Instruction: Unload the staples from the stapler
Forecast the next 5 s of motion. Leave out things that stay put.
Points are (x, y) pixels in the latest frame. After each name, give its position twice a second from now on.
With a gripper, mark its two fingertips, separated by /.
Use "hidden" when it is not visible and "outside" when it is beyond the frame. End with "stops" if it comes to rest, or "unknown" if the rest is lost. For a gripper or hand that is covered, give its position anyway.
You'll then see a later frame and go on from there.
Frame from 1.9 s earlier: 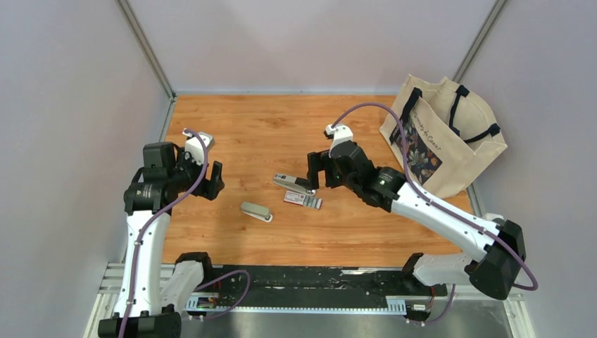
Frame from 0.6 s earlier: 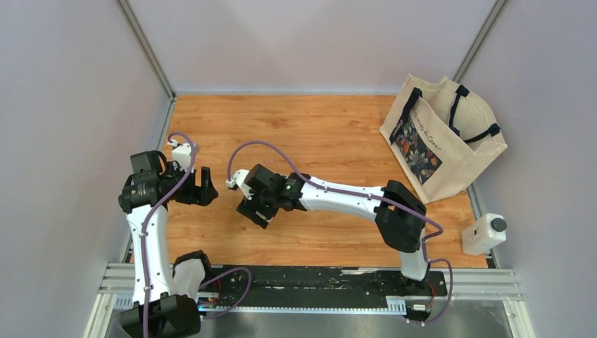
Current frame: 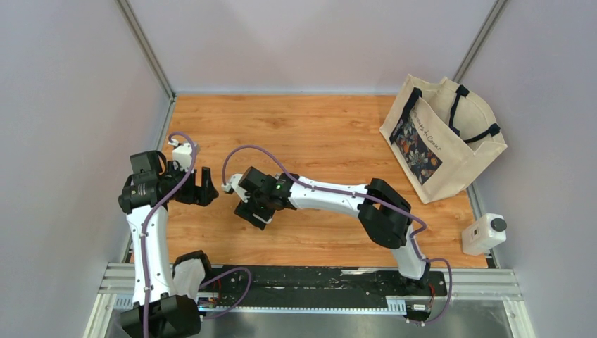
grey-green and white stapler: (257, 212) hidden (249, 201) (242, 188) (243, 189) (245, 190) (247, 192) (254, 207) (260, 213) (254, 200) (250, 198)
robot's left gripper: (197, 189)/(217, 193) (196, 188)/(217, 194) (194, 187)/(214, 195) (204, 196)/(220, 205) (218, 194)/(231, 208) (225, 201)/(235, 215) (228, 205)/(233, 213) (227, 208)/(228, 210) (232, 202)/(232, 204) (225, 182)/(232, 195) (210, 172)/(227, 185)
robot's right gripper: (256, 224)/(265, 206) (259, 221)/(266, 208) (258, 214)/(263, 209) (250, 193)/(256, 191) (249, 201)/(255, 200) (247, 202)/(253, 202) (247, 206)/(252, 206) (253, 229)/(259, 227) (264, 232)/(270, 229) (262, 221)/(268, 216) (258, 209)/(263, 204)

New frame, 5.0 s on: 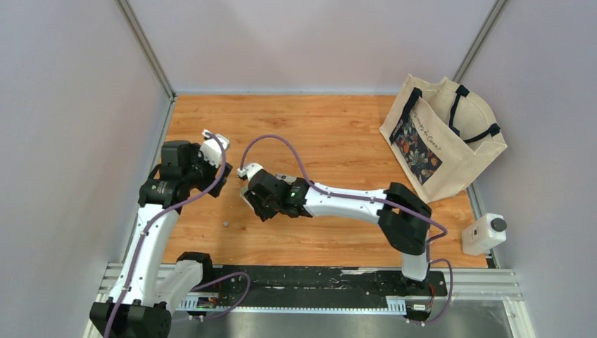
beige and black stapler: (294, 184) hidden hidden (294, 184) (294, 184) (295, 183) (293, 181) (280, 171) (270, 169) stops
robot's left gripper: (206, 169)/(225, 181) (199, 164)/(221, 172) (199, 166)/(221, 174) (208, 169)/(228, 179) (217, 174)/(236, 186) (216, 173)/(235, 185) (215, 173)/(235, 185) (220, 173)/(239, 185) (238, 178)/(254, 191) (252, 182)/(263, 195) (255, 189)/(258, 193)
robot's right gripper: (258, 212)/(264, 207) (253, 216)/(258, 211) (253, 224)/(270, 207) (285, 181)/(303, 165) (299, 182)/(312, 170) (299, 185)/(308, 176) (299, 183)/(302, 179) (286, 174)/(291, 172) (274, 172)/(279, 172) (263, 171)/(268, 172) (265, 177)/(270, 178)

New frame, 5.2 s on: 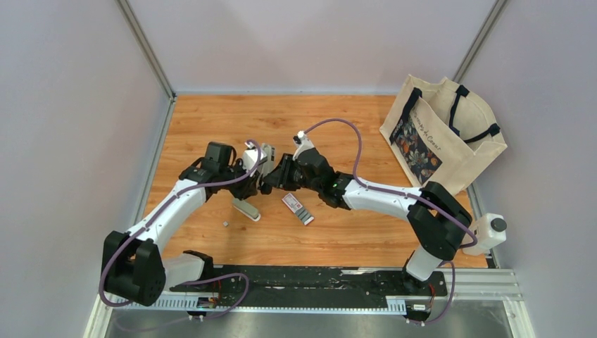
beige and black stapler: (267, 168) (266, 168) (265, 165) (266, 158) (270, 160) (279, 171) (289, 182) (291, 188) (288, 189) (283, 162) (273, 162)
robot's left gripper: (254, 189)/(257, 192) (252, 187)/(252, 187) (251, 186)/(251, 186) (255, 181)/(255, 181) (251, 177)/(251, 177) (249, 182)/(249, 182) (259, 182)/(259, 182) (259, 180)/(259, 180) (262, 179)/(262, 179) (263, 171)/(267, 176) (233, 160)/(250, 174)
robot's right gripper: (265, 179)/(270, 180) (263, 182)/(274, 183) (260, 180)/(271, 182) (257, 177)/(263, 178) (265, 183)/(271, 183) (282, 210)/(289, 208) (298, 221)/(305, 217) (301, 225)/(308, 220) (307, 232)/(314, 227) (284, 181)/(293, 178) (281, 181)/(287, 178)

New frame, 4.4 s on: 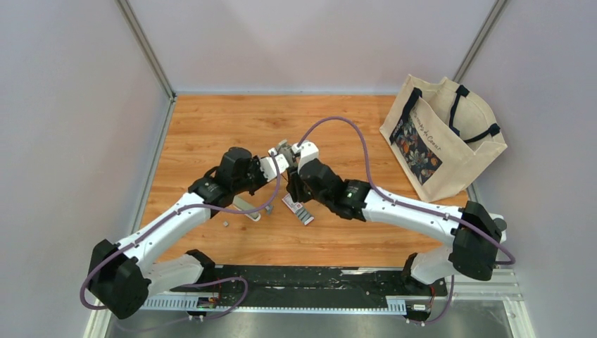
beige and black stapler: (285, 162) (275, 162) (266, 162) hidden (249, 172) stops
red and white staple box with open tray: (298, 208) (298, 208) (298, 208) (298, 208) (298, 208) (298, 208) (298, 208) (298, 208) (298, 208) (300, 210) (308, 225)
robot's left gripper: (263, 172)/(265, 175) (236, 157)/(251, 169) (228, 175)/(244, 189) (223, 176)/(239, 191) stops
robot's right gripper: (289, 188)/(297, 184) (282, 183)/(288, 180) (267, 161)/(273, 157) (254, 161)/(259, 158) (240, 165)/(254, 157) (245, 178)/(262, 168) (283, 194)/(304, 180) (287, 209)/(306, 193) (290, 212)/(305, 196) (294, 214)/(300, 204) (304, 232)/(309, 217)

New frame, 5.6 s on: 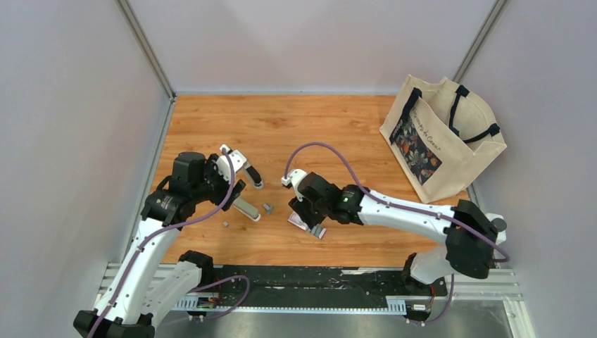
robot's left gripper: (224, 177)/(239, 193) (240, 178)/(252, 196) (254, 179)/(261, 198) (263, 185)/(265, 205) (267, 189)/(265, 210) (271, 194)/(267, 211) (271, 197)/(270, 199) (270, 196)/(269, 202) (271, 198)/(268, 207) stops
robot's right gripper: (304, 219)/(311, 211) (319, 244)/(320, 244) (312, 245)/(312, 245) (317, 235)/(318, 235) (316, 231)/(319, 231) stops

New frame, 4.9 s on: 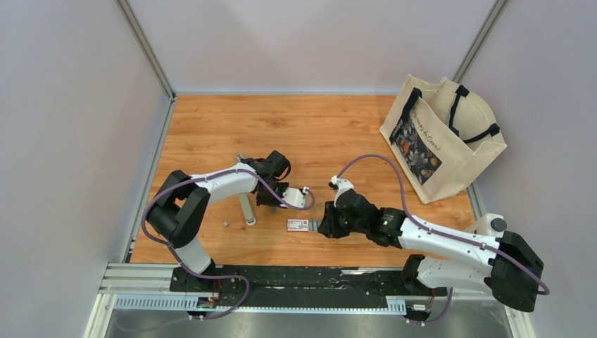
robot's left gripper: (271, 201)/(270, 205) (270, 201)/(270, 201) (296, 152)/(296, 152) (309, 158)/(309, 158) (308, 153)/(308, 153) (308, 154)/(308, 154) (307, 154)/(307, 154) (308, 154)/(305, 158) (288, 157)/(298, 166) (277, 179)/(287, 190) (274, 181)/(285, 193)
robot's right gripper: (319, 230)/(322, 229) (319, 228)/(322, 228) (321, 208)/(330, 205) (315, 179)/(323, 173) (309, 170)/(316, 164) (304, 164)/(309, 159) (304, 160)/(306, 159) (306, 166)/(308, 165) (319, 207)/(321, 207) (314, 224)/(316, 224) (313, 226)/(315, 225)

